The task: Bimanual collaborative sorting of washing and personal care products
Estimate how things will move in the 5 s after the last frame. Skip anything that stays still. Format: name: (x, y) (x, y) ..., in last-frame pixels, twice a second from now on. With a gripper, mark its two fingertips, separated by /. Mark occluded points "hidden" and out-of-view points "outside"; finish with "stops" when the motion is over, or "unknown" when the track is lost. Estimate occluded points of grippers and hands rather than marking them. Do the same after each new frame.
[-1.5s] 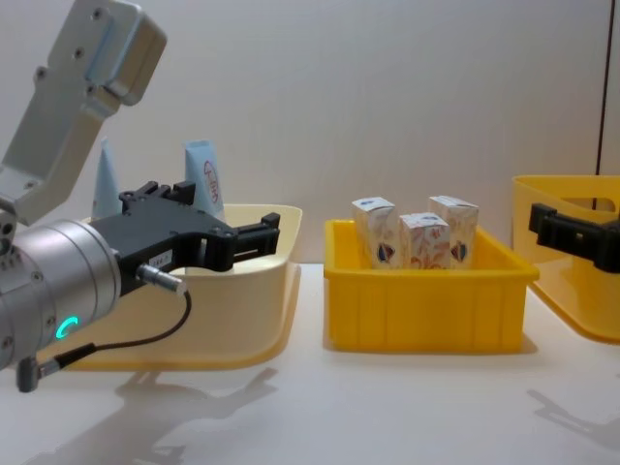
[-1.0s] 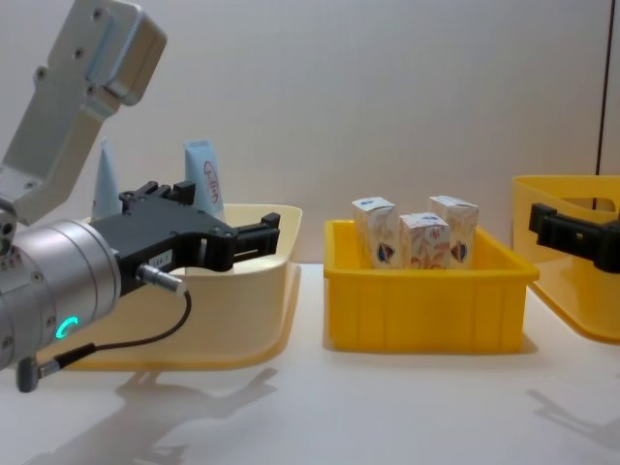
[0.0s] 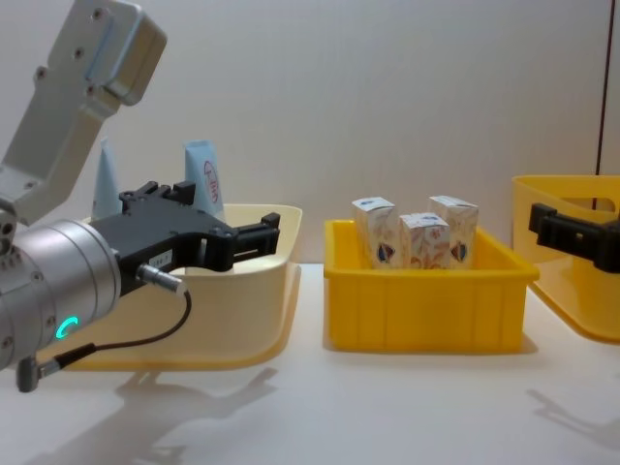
blue and white facial cleanser tube: (207, 229) (207, 229) (207, 229) (207, 229) (207, 229) (207, 229) (207, 229) (209, 223) (216, 197) (222, 170) (270, 137)
left gripper: (187, 192)/(272, 226) (171, 191)/(257, 219) (156, 190)/(242, 213) (149, 190)/(234, 210) (156, 194)/(237, 210) (163, 197)/(240, 211) (174, 202)/(240, 212) (187, 201)/(238, 207) (194, 172)/(241, 177) (200, 144)/(244, 147) (252, 111)/(292, 109)

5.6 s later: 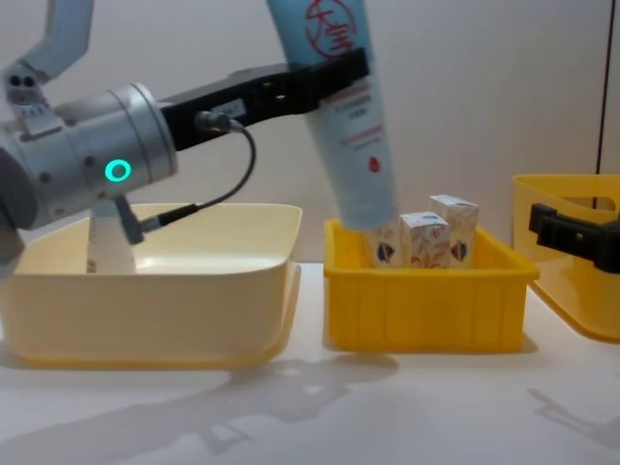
blue and white facial cleanser tube: (339, 95) (392, 101) (408, 104) (413, 105) (414, 105) (414, 105) (415, 105) (415, 104) (418, 103) (469, 96) (562, 57)
left gripper: (327, 70)/(363, 62) (389, 73)/(418, 66) (407, 75)/(435, 67) (412, 75)/(440, 67) (413, 75)/(441, 67) (413, 75)/(442, 67) (414, 75)/(442, 67) (413, 75)/(444, 67) (411, 75)/(450, 66) (398, 72)/(465, 63) (395, 72)/(468, 63)
right gripper: (536, 217)/(618, 204) (536, 216)/(618, 203) (525, 210)/(607, 199) (498, 215)/(568, 196) (451, 200)/(526, 175) (405, 184)/(484, 155) (386, 171)/(456, 147) (380, 162)/(437, 145) (385, 158)/(429, 146) (442, 149)/(483, 139) (542, 97)/(574, 92)

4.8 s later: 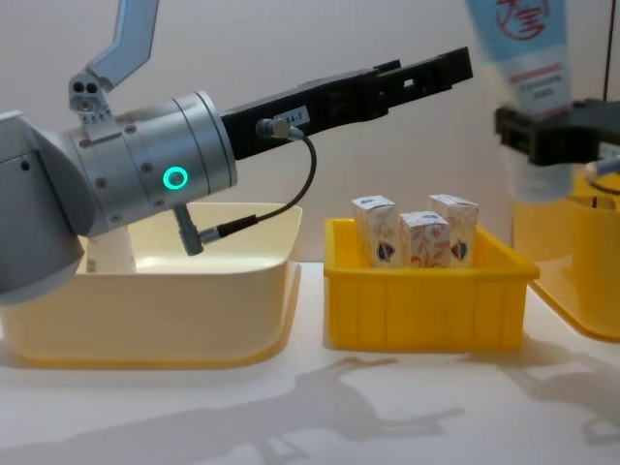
blue and white facial cleanser tube: (526, 64) (615, 46) hidden hidden (618, 126) hidden hidden hidden hidden hidden hidden
left gripper: (395, 72)/(468, 63) (395, 72)/(468, 63) (395, 72)/(468, 63) (395, 72)/(468, 63) (395, 72)/(468, 63) (395, 72)/(468, 63) (395, 72)/(468, 63) (395, 72)/(468, 63) (395, 72)/(468, 63) (394, 72)/(467, 64) (368, 109)/(441, 109)
right gripper: (500, 120)/(543, 113) (605, 62)/(618, 60) outside outside outside (613, 178)/(618, 176) (613, 180)/(618, 178) (610, 148)/(618, 147) (604, 92)/(618, 93) (600, 53)/(618, 57) (588, 85)/(618, 84)

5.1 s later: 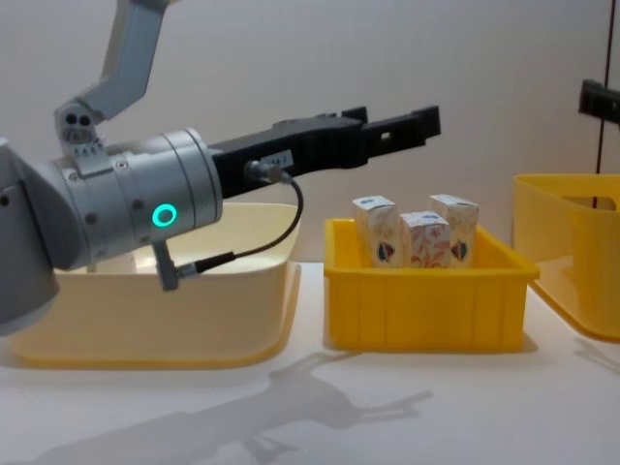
left gripper: (361, 118)/(435, 120) (312, 156)/(388, 170) (261, 178)/(341, 202) (210, 188)/(294, 219) (188, 192)/(273, 226) stops
right gripper: (585, 95)/(618, 93) (557, 162)/(618, 154) (537, 205)/(618, 194) (531, 210)/(618, 200) (512, 206)/(601, 198) (472, 201)/(556, 195) (431, 202)/(511, 195) (404, 209)/(483, 200) (392, 221)/(469, 212) (387, 235)/(462, 228) (387, 247)/(452, 240)

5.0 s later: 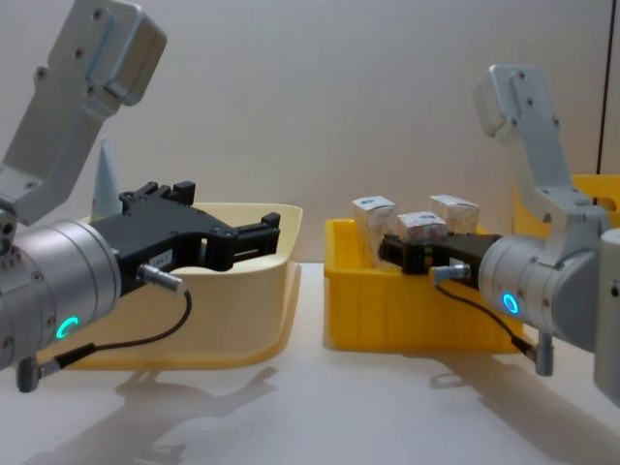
white soap box with red pattern: (422, 266) (419, 261) (438, 189) (525, 88) (597, 38) hidden hidden hidden hidden hidden hidden
right gripper: (387, 247)/(452, 240) (396, 239)/(439, 235) (415, 163)/(458, 161) (510, 57)/(549, 58) (588, 2)/(618, 5) outside outside outside outside outside outside

